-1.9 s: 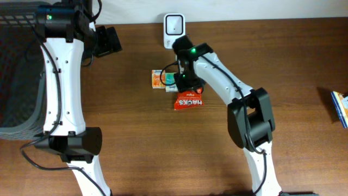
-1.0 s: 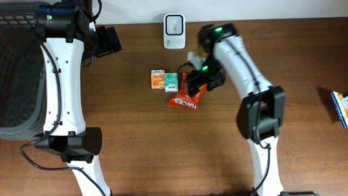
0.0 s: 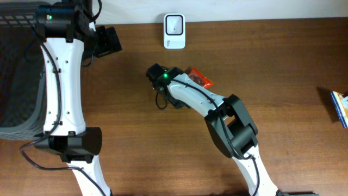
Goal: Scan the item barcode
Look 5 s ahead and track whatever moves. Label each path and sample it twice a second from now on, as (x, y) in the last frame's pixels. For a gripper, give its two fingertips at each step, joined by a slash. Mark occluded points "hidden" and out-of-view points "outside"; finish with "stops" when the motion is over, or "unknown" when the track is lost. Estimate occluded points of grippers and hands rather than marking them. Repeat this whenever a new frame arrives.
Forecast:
red Hacks candy bag: (191, 85) (214, 64) (195, 68) (177, 57) (170, 17) (216, 20) (318, 65) (333, 73) stops
teal tissue pack: hidden (171, 78) (171, 78) (171, 78) (171, 78) (171, 78) (171, 78) (171, 78) (171, 78) (171, 76) (179, 71)
robot's right gripper: (188, 95)/(189, 94) (207, 65)/(207, 65) (180, 73)/(180, 73) (177, 55)/(177, 55) (164, 26)/(165, 26) (250, 6)/(250, 6) (331, 62)/(332, 62) (313, 60)/(336, 71) (175, 69)/(188, 69) (171, 81)/(171, 81) (182, 73)/(183, 75)

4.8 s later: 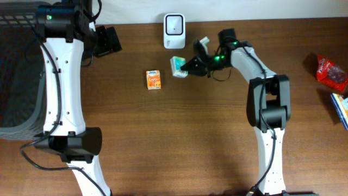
teal tissue pack: (179, 67) (180, 76) (179, 83) (181, 85) (193, 87) (199, 89) (196, 89) (190, 63) hidden hidden hidden
robot's right gripper: (180, 69)/(180, 70) (195, 82)/(210, 86) (170, 87)/(180, 83) (186, 68)/(186, 68) (214, 87)/(221, 93) (201, 85)/(209, 86) (198, 87)/(203, 88) (190, 75)/(190, 75) (179, 12)/(179, 11) (212, 11)/(212, 11) (332, 74)/(332, 74)

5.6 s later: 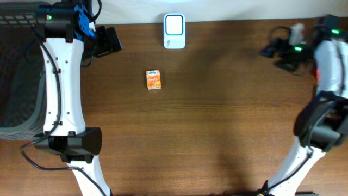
orange tissue pack: (153, 79) (155, 80) (178, 83) (177, 82) (168, 73) hidden hidden (321, 79) (314, 87) stops
robot's right gripper: (255, 52)/(269, 62) (151, 75)/(163, 76) (199, 81)/(200, 81) (176, 80)/(186, 82) (168, 72)/(168, 72) (179, 15)/(180, 15) (271, 15)/(272, 15) (316, 78)/(331, 86) (311, 57)/(339, 76) (242, 112)/(272, 117) (233, 114)/(262, 115)

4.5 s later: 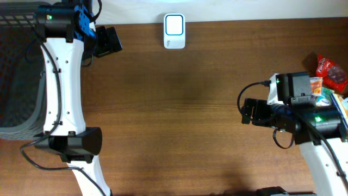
robot's left gripper: (85, 57)/(115, 46) (85, 57)/(115, 46) (85, 57)/(115, 46) (85, 57)/(115, 46) (85, 57)/(115, 46) (85, 57)/(115, 46) (85, 57)/(115, 46) (85, 57)/(115, 46) (92, 57)/(123, 49) (84, 123)/(113, 118) (85, 124)/(115, 122)
robot's right gripper: (243, 110)/(272, 114) (233, 114)/(262, 115) (246, 123)/(273, 123) (245, 122)/(272, 120) (244, 117)/(271, 114) (241, 120)/(268, 117) (244, 119)/(273, 117) stops

